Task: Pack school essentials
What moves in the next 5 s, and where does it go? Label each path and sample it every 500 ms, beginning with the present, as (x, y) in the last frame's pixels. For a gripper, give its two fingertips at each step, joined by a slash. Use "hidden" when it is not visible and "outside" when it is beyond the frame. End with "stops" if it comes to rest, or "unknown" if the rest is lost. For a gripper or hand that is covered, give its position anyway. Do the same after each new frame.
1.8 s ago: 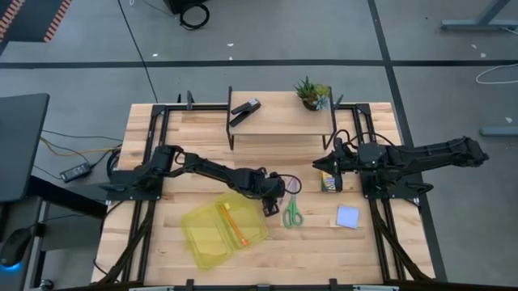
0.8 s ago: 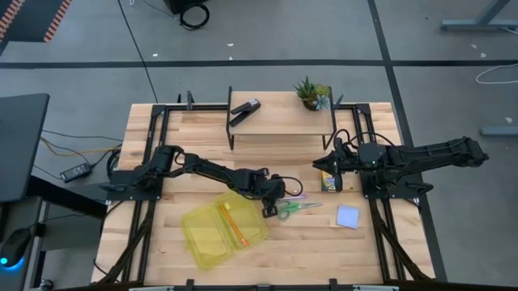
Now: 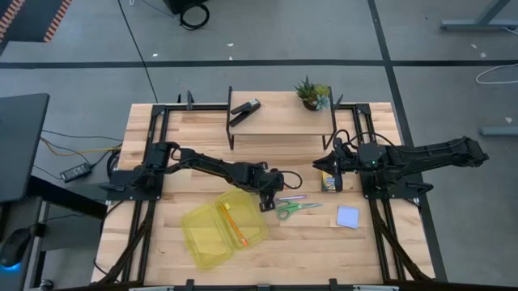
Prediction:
robot's left gripper: (272, 190)/(272, 190) (272, 188)/(273, 195) (270, 193)/(270, 193) (269, 192)/(269, 192) (269, 191)/(269, 193) (278, 189)/(278, 196) (289, 186)/(290, 191) (290, 189)/(291, 191) (290, 190)/(291, 191) (292, 189)/(293, 189) (294, 186)/(294, 188)

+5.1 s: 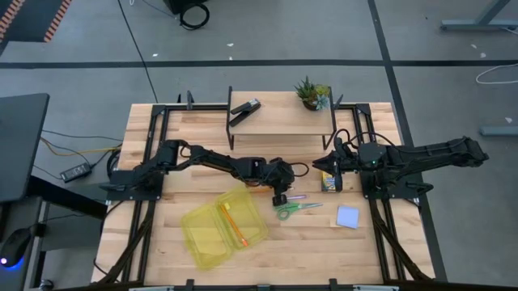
robot's left gripper: (291, 185)/(291, 188) (265, 185)/(265, 191) (266, 185)/(267, 192) (261, 190)/(261, 197) (261, 189)/(262, 195) (260, 193)/(260, 193) (261, 191)/(261, 192) (265, 189)/(265, 189) (268, 186)/(268, 191) stops

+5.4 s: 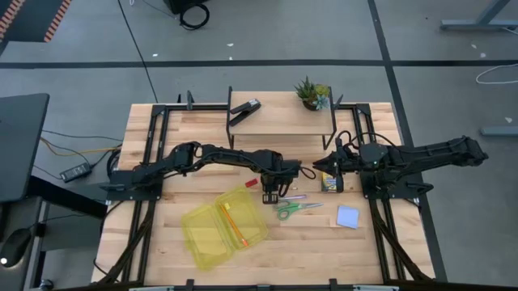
robot's left gripper: (270, 190)/(270, 191) (270, 187)/(270, 187) (270, 184)/(270, 184) (269, 182)/(269, 187) (265, 183)/(264, 188) (265, 178)/(265, 183) (261, 178)/(261, 182) (262, 178)/(263, 187) stops
robot's right gripper: (312, 167)/(313, 164) (312, 167)/(313, 164) (313, 167)/(313, 165) (309, 174)/(309, 171) (307, 178)/(307, 175) (307, 177)/(307, 174) (306, 178)/(306, 175) (295, 178)/(296, 172) (291, 184)/(292, 177) stops

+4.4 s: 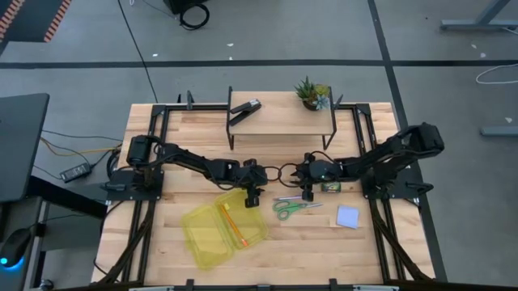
robot's right gripper: (290, 182)/(290, 175) (290, 184)/(290, 177) (291, 183)/(291, 177) (292, 182)/(292, 179) (292, 182)/(292, 181) (293, 180)/(293, 179) (295, 183)/(295, 181) (293, 188)/(293, 183) (296, 190)/(296, 185) stops

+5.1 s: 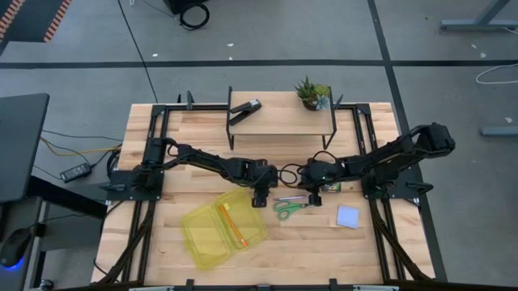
robot's right gripper: (297, 189)/(297, 186) (298, 190)/(298, 185) (299, 188)/(299, 183) (297, 187)/(297, 182) (298, 189)/(299, 184) (299, 189)/(299, 185) (299, 187)/(299, 186) (296, 187)/(296, 187) (291, 191)/(291, 190) (299, 186)/(299, 184) (311, 172)/(311, 170)

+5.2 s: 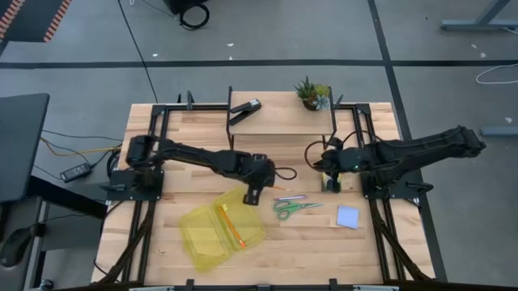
orange wooden pencil: (269, 186) (249, 209) (234, 225) stops
robot's left gripper: (266, 185)/(266, 186) (252, 213)/(251, 214) (239, 217)/(238, 218) (235, 218)/(234, 218) (231, 224)/(231, 225) (234, 223)/(228, 227) (245, 199)/(241, 205) (257, 192)/(255, 197) (262, 188)/(260, 194) (262, 175)/(261, 179) (249, 172)/(249, 175)
robot's right gripper: (313, 167)/(314, 165) (315, 161)/(315, 159) (314, 161)/(315, 159) (314, 161)/(315, 159) (314, 161)/(314, 159) (314, 161)/(314, 159) (309, 171)/(309, 169) (305, 184)/(305, 180) (322, 178)/(327, 170) (329, 185)/(342, 174) (325, 180)/(342, 173)

